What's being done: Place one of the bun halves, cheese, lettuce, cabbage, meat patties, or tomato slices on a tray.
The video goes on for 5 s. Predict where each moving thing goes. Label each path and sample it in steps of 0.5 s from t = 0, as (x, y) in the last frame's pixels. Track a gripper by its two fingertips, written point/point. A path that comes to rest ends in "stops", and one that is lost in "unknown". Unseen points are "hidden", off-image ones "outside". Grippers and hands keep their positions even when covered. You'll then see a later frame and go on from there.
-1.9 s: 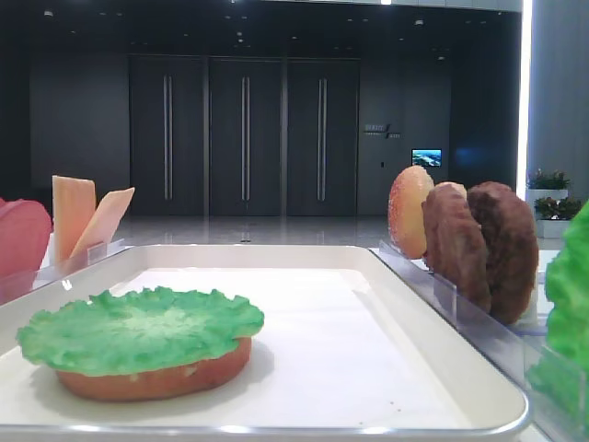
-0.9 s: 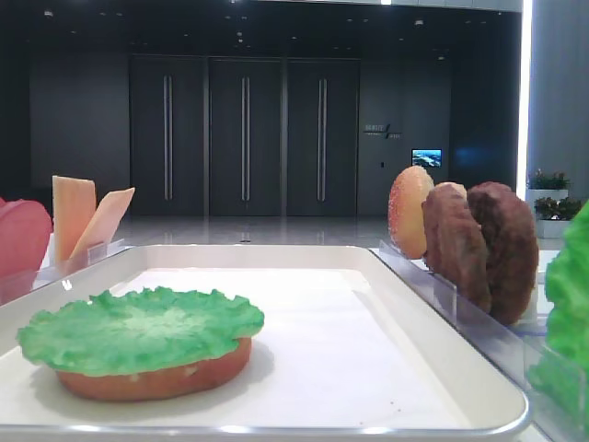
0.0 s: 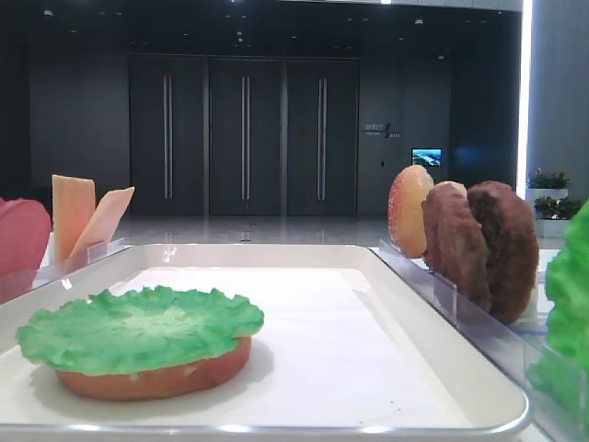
red tomato slice: (14, 252) (14, 252) (14, 252) (14, 252) (14, 252) (14, 252) (13, 252) (22, 236) (39, 137) (45, 82) (39, 74)
black gripper: outside outside outside (41, 143)/(1, 139) (50, 217)/(6, 210) (42, 242)/(0, 233) (33, 243)/(12, 236) (33, 216)/(18, 211) (46, 112)/(33, 110) (52, 54)/(36, 56) (46, 38)/(29, 43)

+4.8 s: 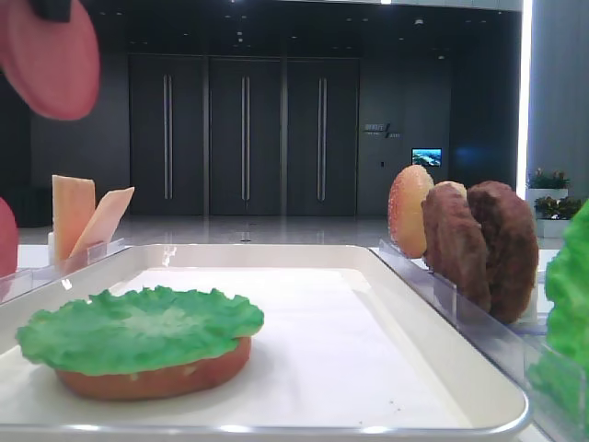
red tomato slice: (48, 50) (30, 109) (97, 148) (133, 127) (133, 162) (141, 227) (136, 247) (131, 266) (125, 283) (118, 297) (109, 313)
black gripper: (55, 18)/(39, 23) (36, 69)/(18, 74) (94, 112)/(70, 121) (118, 92)/(92, 109) (115, 128)/(89, 145) (130, 187)/(94, 210) (143, 185)/(87, 233) (155, 183)/(80, 255) (152, 187)/(63, 270) (132, 198)/(36, 276) (133, 178)/(39, 249)

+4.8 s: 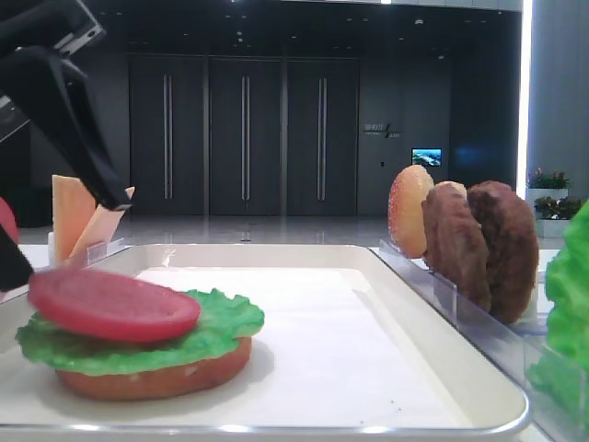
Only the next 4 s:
red tomato slice: (114, 305) (104, 322) stops
black gripper: (121, 204)/(21, 279) (144, 150)/(59, 216) (68, 66)/(5, 99) outside outside outside outside outside outside

